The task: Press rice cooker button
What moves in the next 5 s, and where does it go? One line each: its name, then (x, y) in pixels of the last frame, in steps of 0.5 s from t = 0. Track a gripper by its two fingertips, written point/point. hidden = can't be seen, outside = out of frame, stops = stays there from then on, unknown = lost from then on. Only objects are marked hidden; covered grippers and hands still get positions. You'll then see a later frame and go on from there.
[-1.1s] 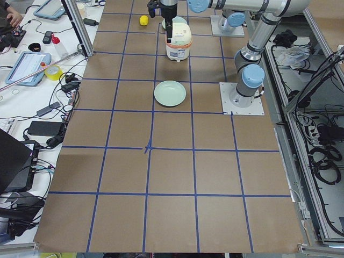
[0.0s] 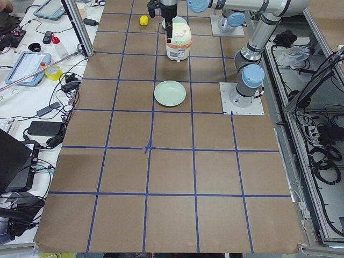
right gripper: outside outside outside outside outside (181, 16)/(181, 15) (180, 22)/(180, 21) stops

